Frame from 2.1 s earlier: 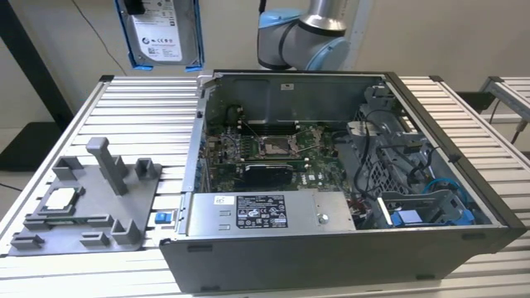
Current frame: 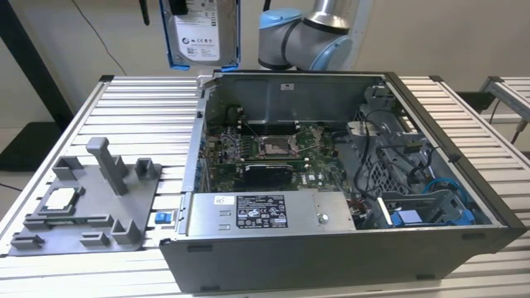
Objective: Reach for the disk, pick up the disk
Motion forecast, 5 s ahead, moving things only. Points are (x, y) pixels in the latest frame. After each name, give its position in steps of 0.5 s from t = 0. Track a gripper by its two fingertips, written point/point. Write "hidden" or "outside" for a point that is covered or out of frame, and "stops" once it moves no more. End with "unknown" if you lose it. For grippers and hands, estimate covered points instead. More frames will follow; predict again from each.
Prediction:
hard disk in blue caddy: (201, 12) (210, 11) (219, 12) (229, 12) (239, 12) (248, 12) (258, 12) (266, 12) (275, 12) (285, 12) (297, 12)
gripper: (184, 12)/(184, 12) (193, 12)/(193, 12) (202, 12)/(202, 12) (212, 12)/(212, 12) (222, 12)/(222, 12) (232, 13)/(232, 13) (242, 13)/(242, 13) (251, 13)/(251, 13) (259, 13)/(259, 13) (268, 13)/(268, 13) (280, 13)/(280, 13)

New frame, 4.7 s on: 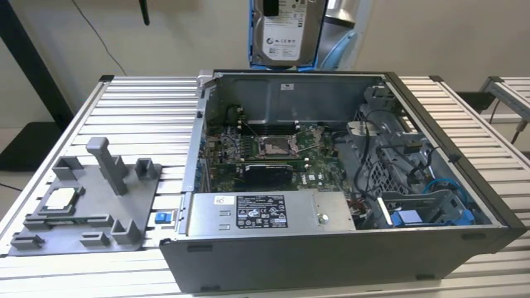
hard disk in blue caddy: (289, 12) (302, 12) (316, 12) (328, 13) (339, 13) (350, 13) (361, 13) (375, 13) (383, 13) (395, 14) (403, 14)
gripper: (273, 13)/(273, 13) (286, 13)/(286, 13) (300, 14)/(300, 14) (312, 14)/(312, 14) (323, 14)/(323, 14) (335, 14)/(335, 14) (345, 14)/(345, 14) (356, 15)/(356, 15) (366, 15)/(366, 15) (375, 15)/(375, 15) (385, 15)/(385, 15)

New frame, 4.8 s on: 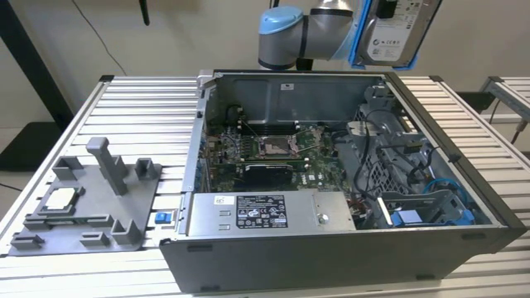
hard disk in blue caddy: (402, 14) (405, 14) (408, 14) (411, 14) (412, 17) (412, 20) (413, 24) (416, 28) (419, 33) (422, 38) (427, 45)
gripper: (382, 15)/(382, 15) (391, 15)/(391, 15) (394, 15)/(394, 15) (393, 15)/(393, 15) (389, 18)/(389, 18) (390, 22)/(390, 22) (393, 25)/(393, 25) (396, 29)/(396, 29) (398, 33)/(398, 33) (401, 39)/(401, 39) (406, 46)/(406, 46)

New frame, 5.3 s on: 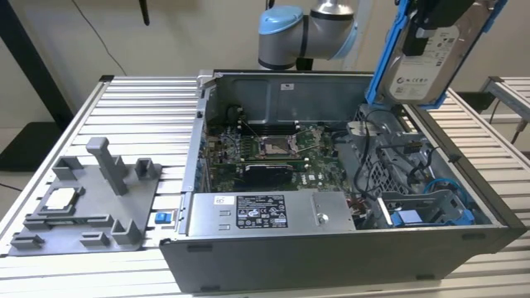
hard disk in blue caddy: (431, 50) (435, 56) (438, 63) (441, 68) (443, 73) (446, 78) (450, 85) (457, 95) (465, 105) (472, 116) (476, 125)
gripper: (409, 51)/(409, 51) (413, 58)/(413, 58) (416, 63)/(416, 63) (417, 68)/(417, 68) (419, 73)/(419, 73) (421, 79)/(421, 79) (424, 85)/(424, 85) (431, 95)/(431, 95) (438, 104)/(438, 104) (448, 116)/(448, 116) (454, 127)/(454, 127)

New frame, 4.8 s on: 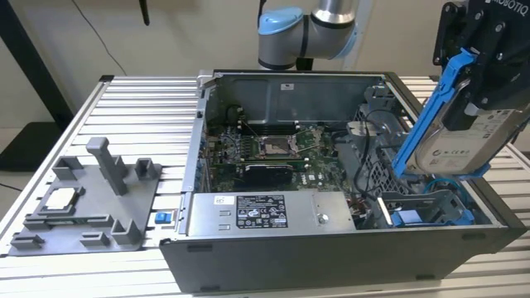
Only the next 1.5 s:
hard disk in blue caddy: (476, 122) (475, 130) (473, 138) (472, 143)
gripper: (452, 123)/(452, 123) (454, 132)/(454, 132) (450, 138)/(450, 138) (445, 145)/(445, 145)

